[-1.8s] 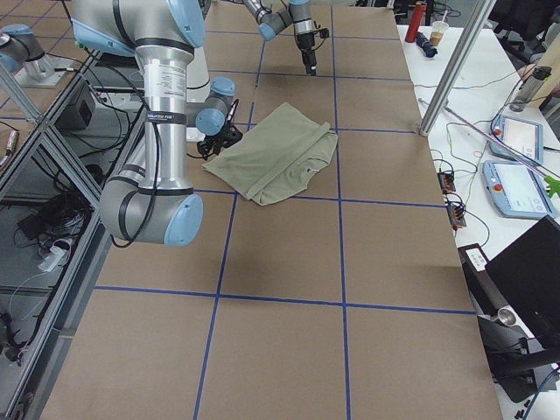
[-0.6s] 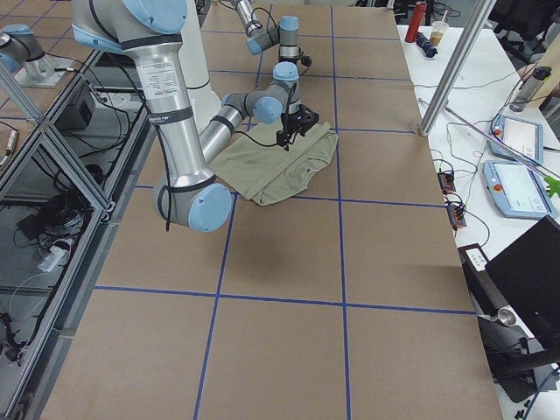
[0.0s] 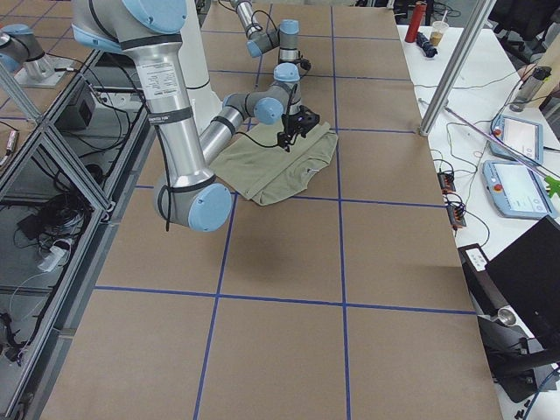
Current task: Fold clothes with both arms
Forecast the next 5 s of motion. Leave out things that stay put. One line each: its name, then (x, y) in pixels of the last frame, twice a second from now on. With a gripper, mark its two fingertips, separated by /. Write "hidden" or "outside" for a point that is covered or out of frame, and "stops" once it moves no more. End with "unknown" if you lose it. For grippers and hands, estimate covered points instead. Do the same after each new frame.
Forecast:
olive green shirt: (276, 154) (276, 154) (276, 154) (281, 150) (293, 144) (306, 140) (320, 136) (325, 134) stops
robot's left gripper: (284, 101)/(287, 104) (283, 105)/(286, 108) (283, 107)/(285, 109) (288, 105)/(289, 105) (324, 94)/(324, 95) (366, 99)/(366, 99) (371, 100)/(373, 101) (366, 96)/(369, 99) (356, 88)/(358, 91) (350, 83)/(352, 86) (349, 82)/(351, 85)
robot's right gripper: (303, 138)/(288, 151) (303, 140)/(288, 153) (304, 141)/(289, 154) (306, 141)/(291, 154) (306, 141)/(292, 154) (308, 141)/(294, 154) (310, 142)/(296, 156) (311, 143)/(297, 156) (306, 135)/(295, 150) (289, 130)/(287, 145) (274, 131)/(280, 142)

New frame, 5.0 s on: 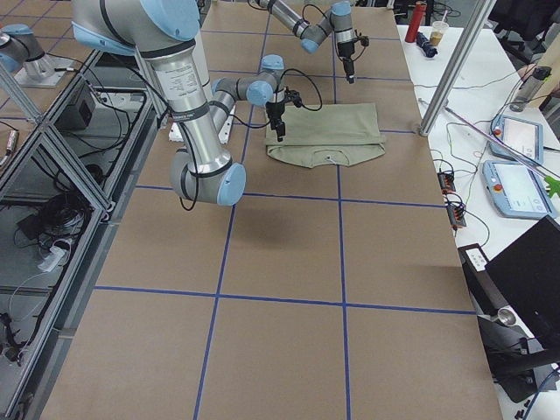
robot's right gripper: (274, 131)/(280, 142) (268, 136)/(275, 143) (269, 138)/(274, 143) (270, 139)/(274, 142) (270, 141)/(272, 142) (277, 147)/(277, 147) (268, 156)/(268, 156) (264, 154)/(266, 158) (268, 142)/(266, 150) (276, 146)/(268, 154) (279, 151)/(270, 161)

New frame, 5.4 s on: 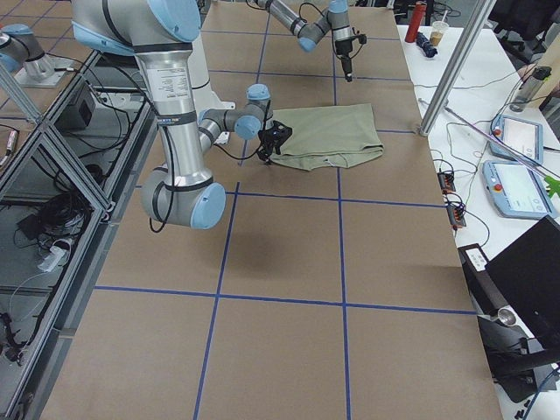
robot's left gripper: (347, 81)/(349, 83) (347, 81)/(349, 83) (347, 81)/(349, 83) (343, 80)/(345, 82) (314, 82)/(317, 82) (294, 90)/(298, 90) (279, 100)/(283, 102) (265, 108)/(269, 111) (262, 109)/(266, 112) (262, 111)/(264, 112) (260, 100)/(260, 100)
robot's right gripper: (278, 154)/(269, 164) (277, 156)/(270, 164) (274, 158)/(273, 158) (274, 152)/(273, 153) (270, 148)/(269, 149) (264, 143)/(263, 143) (263, 143)/(262, 144) (264, 147)/(263, 147) (264, 146)/(263, 147) (264, 145)/(264, 146) (263, 141)/(262, 142)

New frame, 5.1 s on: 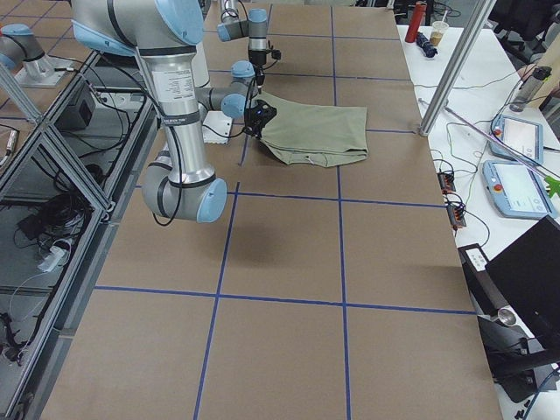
olive green shirt: (312, 132) (312, 131) (317, 132) (324, 134) (330, 135) (333, 134) stops
robot's left gripper: (259, 96)/(259, 96) (261, 91)/(261, 91) (300, 80)/(300, 80) (330, 85)/(330, 85) (345, 93)/(346, 93) (353, 97)/(353, 98) (363, 96)/(364, 97) (372, 79)/(376, 84) (364, 65)/(364, 72) (362, 38)/(358, 46) (356, 17)/(350, 25)
robot's right gripper: (260, 139)/(259, 140) (257, 131)/(256, 132) (284, 129)/(284, 130) (324, 137)/(323, 138) (346, 145)/(345, 145) (354, 147)/(353, 148) (364, 154)/(362, 160) (383, 161)/(379, 177) (387, 179)/(385, 198) (373, 210)/(373, 233) (351, 221)/(352, 246)

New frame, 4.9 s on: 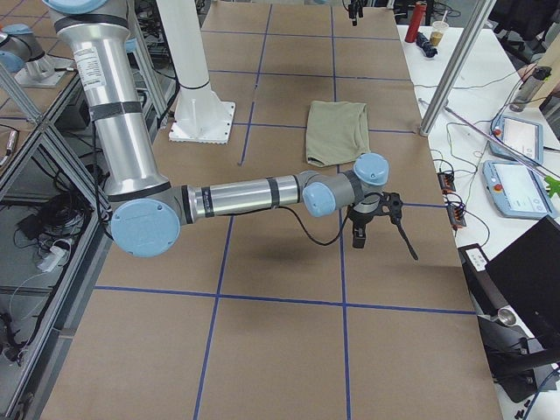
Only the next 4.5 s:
robot's left gripper: (360, 20)/(354, 28) (343, 14)/(338, 22) (330, 13)/(325, 20) (329, 5)/(324, 12) outside/(324, 4) stops
robot's right gripper: (356, 220)/(357, 245) (336, 218)/(337, 244) (328, 221)/(328, 247) (322, 231)/(323, 257) (318, 238)/(319, 264) (317, 239)/(318, 266) (313, 247)/(314, 275) (310, 255)/(311, 284) stops

